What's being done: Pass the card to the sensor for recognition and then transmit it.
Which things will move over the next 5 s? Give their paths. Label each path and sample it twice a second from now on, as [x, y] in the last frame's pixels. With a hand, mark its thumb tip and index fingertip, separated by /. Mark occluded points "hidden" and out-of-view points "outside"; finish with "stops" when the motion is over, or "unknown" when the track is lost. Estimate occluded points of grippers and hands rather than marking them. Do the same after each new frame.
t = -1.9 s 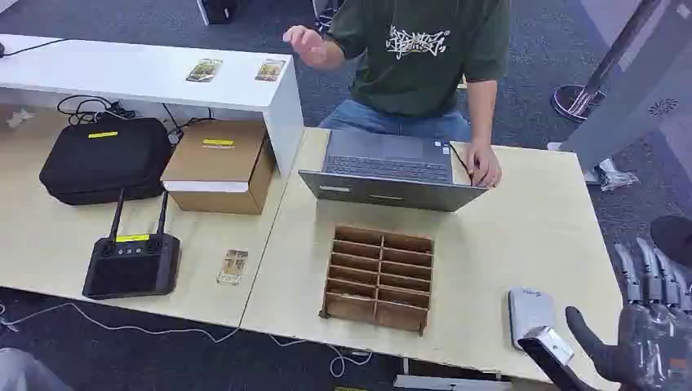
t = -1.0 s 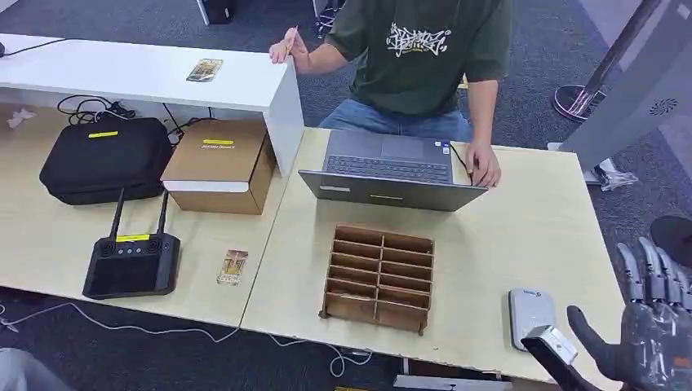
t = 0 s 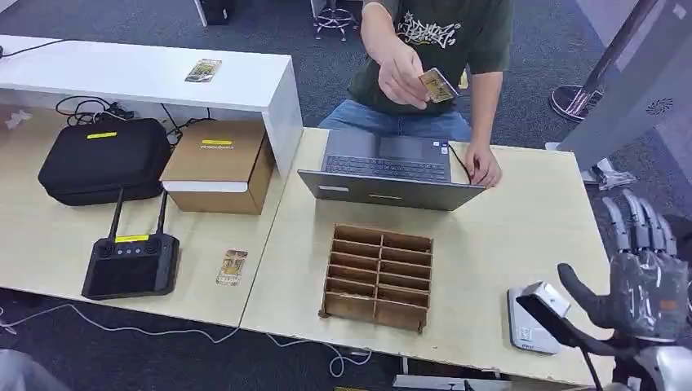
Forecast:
yellow printed card: [437, 85] [497, 97] [522, 107] [513, 110] [516, 91] [516, 91] [518, 90] [541, 74] [567, 72] [599, 100] [632, 127]
robot hand: [562, 267]/[605, 200] [559, 153]/[566, 85] [550, 100]/[537, 30] [533, 111]/[529, 39] [528, 95]/[530, 80] [528, 94]/[530, 79] [529, 93]/[532, 77] [551, 79]/[558, 62] [575, 81]/[586, 62] [612, 110]/[622, 92] [648, 138]/[657, 122]
human hand on the left: [422, 73]/[428, 95] [472, 88]/[470, 103] [495, 96]/[491, 107] [491, 102]/[486, 112] [500, 89]/[494, 98] [497, 88]/[491, 97] [493, 85]/[487, 94] [471, 46]/[469, 56] [457, 10]/[465, 10] [395, 20]/[399, 23] [334, 30]/[332, 37]

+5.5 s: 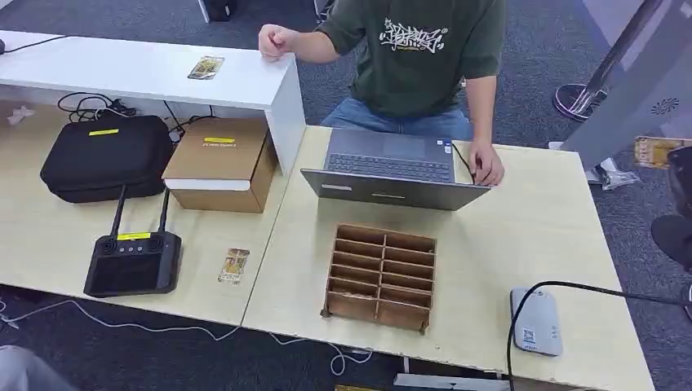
yellow printed card: [663, 153] [649, 209] [631, 248] [611, 284] [588, 299] [574, 291] [571, 298] [575, 312] [585, 332] [600, 318] [657, 277]
robot hand: [682, 165]/[690, 150] [670, 220]/[681, 209] [652, 259]/[663, 248] [632, 294]/[642, 283] [607, 309]/[617, 297] [592, 302]/[602, 291] [586, 308]/[597, 297] [588, 321]/[598, 311] [599, 340]/[608, 329] [613, 328]/[624, 318] [673, 294]/[685, 282]

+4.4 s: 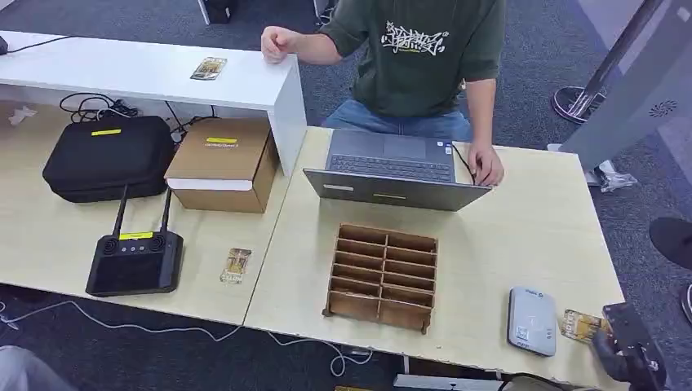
yellow printed card: [586, 328] [655, 277] [663, 277] [649, 251] [621, 197] [575, 111] [542, 91] [508, 72] [323, 56] [274, 61] [271, 67]
robot hand: [599, 337]/[609, 327] [671, 294]/[683, 282] [679, 296]/[690, 281] [665, 269]/[676, 254] [639, 213]/[651, 197] [596, 124]/[609, 108] [559, 104]/[570, 85] [538, 98]/[562, 69] [535, 126]/[575, 84] [592, 196]/[642, 159] [643, 274]/[690, 246]
human hand on the left: [279, 40]/[272, 51] [278, 38]/[271, 49] [278, 38]/[271, 49] [317, 38]/[310, 49] [409, 60]/[403, 75] [547, 92]/[541, 114] [518, 77]/[514, 91] [491, 66]/[491, 78] [325, 45]/[314, 48] [318, 50]/[307, 57] [346, 123]/[339, 133]

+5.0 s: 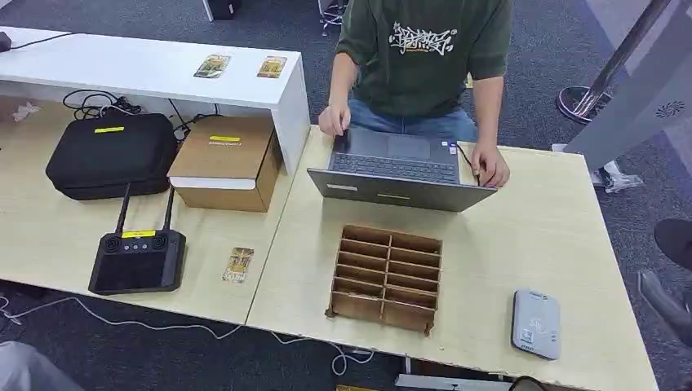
robot hand: [643, 274]/[690, 246] [556, 309]/[607, 261] [470, 340]/[520, 274] [407, 351]/[435, 280] [405, 353]/[420, 283] [414, 350]/[418, 284] [420, 348]/[417, 283] [420, 345]/[419, 281] [421, 342]/[421, 279] [429, 335]/[426, 271] [432, 331]/[428, 266]
human hand on the left: [346, 123]/[339, 133] [341, 130]/[333, 141] [336, 136]/[329, 147] stops

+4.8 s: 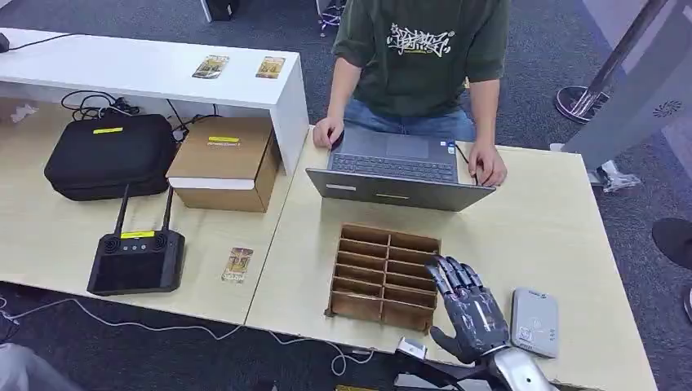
robot hand: [434, 331]/[429, 266] [430, 331]/[426, 267] [427, 332]/[423, 268] [421, 334]/[416, 270] [408, 328]/[407, 261] [398, 319]/[396, 251] [419, 333]/[417, 269] [431, 337]/[429, 274] [426, 331]/[425, 268] [421, 330]/[421, 265] [416, 329]/[416, 262]

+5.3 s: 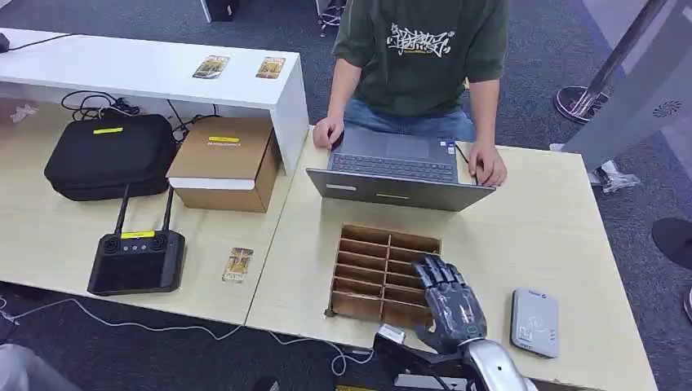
robot hand: [417, 329]/[416, 265] [427, 329]/[427, 264] [432, 328]/[434, 263] [432, 327]/[433, 261] [429, 318]/[429, 253] [427, 315]/[429, 249] [423, 315]/[427, 248] [412, 321]/[420, 255] [404, 323]/[418, 258] [406, 322]/[417, 256] [413, 328]/[420, 263]

